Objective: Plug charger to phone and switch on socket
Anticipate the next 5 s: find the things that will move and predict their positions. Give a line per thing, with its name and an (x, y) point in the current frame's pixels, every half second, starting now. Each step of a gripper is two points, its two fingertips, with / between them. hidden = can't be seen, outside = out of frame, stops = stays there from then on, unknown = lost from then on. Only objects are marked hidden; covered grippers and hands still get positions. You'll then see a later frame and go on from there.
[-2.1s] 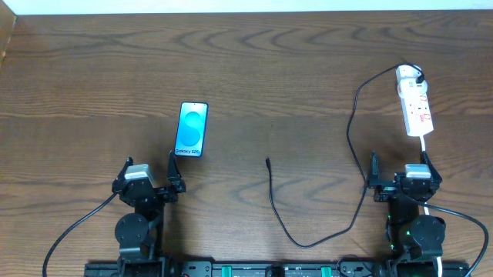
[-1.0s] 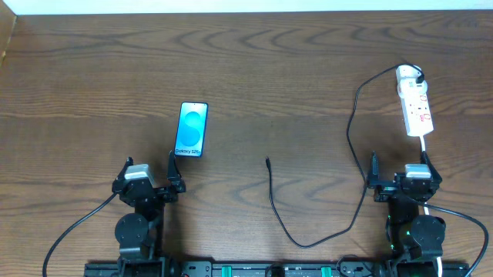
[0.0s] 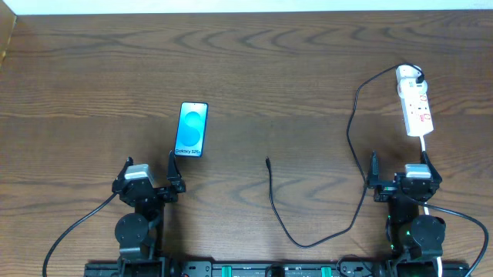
left gripper: (129, 157)/(171, 151) (127, 154)/(170, 148) (123, 133)/(165, 127) (117, 108)/(160, 100) (126, 91)/(169, 85) (152, 90)/(194, 90) (163, 105)/(202, 104) (168, 112)/(206, 112) (169, 116)/(206, 115) (169, 119)/(207, 118) (170, 122)/(208, 121)

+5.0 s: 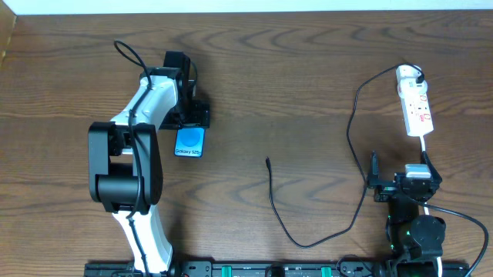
left gripper: (170, 122)/(208, 121) (171, 122)/(209, 121) (171, 122)/(209, 120) (171, 123)/(209, 121) (171, 121)/(209, 119) (179, 122)/(216, 121) (177, 122)/(215, 121) (178, 127)/(215, 125) stops

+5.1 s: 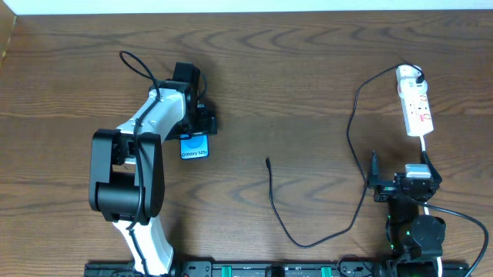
blue-screen Galaxy smartphone: (193, 132) (193, 132) (193, 132) (193, 132) (193, 132) (193, 132) (193, 132) (193, 132) (193, 132) (193, 129) (204, 120)
left gripper: (178, 129)/(215, 128) (178, 130)/(215, 128) (178, 130)/(215, 129) (178, 131)/(215, 129) (178, 131)/(214, 129) (179, 131)/(211, 130) (180, 132)/(209, 130) (180, 132)/(208, 130) (180, 132)/(208, 130) (178, 129)/(207, 127) (191, 122)/(218, 118)

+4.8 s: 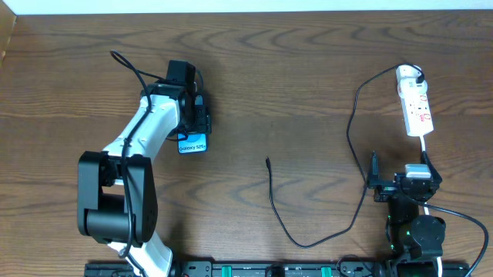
blue-screen Galaxy smartphone: (191, 124) (231, 112) (248, 106) (259, 101) (260, 100) (260, 100) (260, 100) (260, 100) (260, 100) (260, 100) (256, 99)
left gripper: (176, 125)/(206, 122) (220, 115)/(243, 111) (244, 118)/(255, 93) (259, 120)/(261, 82) stops

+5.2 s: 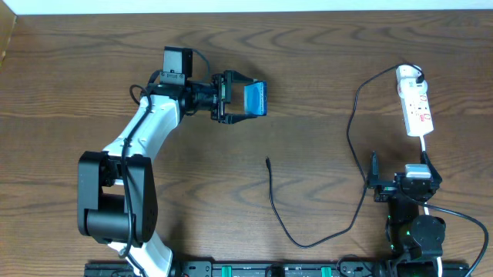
blue-screen Galaxy smartphone: (254, 99) (242, 83) (236, 78) (236, 78) (236, 78) (236, 78) (254, 84) (267, 89) (273, 91) stops
left gripper: (256, 116)/(257, 81) (240, 100)/(247, 66) (233, 95)/(240, 64) (233, 95)/(240, 64) (233, 95)/(240, 64) (233, 95)/(240, 64) (250, 100)/(259, 68) (262, 105)/(272, 74) (267, 108)/(277, 76) stops
right gripper: (374, 152)/(424, 152) (374, 152)/(424, 152) (374, 151)/(425, 151) (375, 143)/(427, 141) (363, 118)/(408, 112) (311, 84)/(312, 78) (281, 103)/(279, 99) (276, 105)/(272, 102) (273, 103)/(269, 101) stops

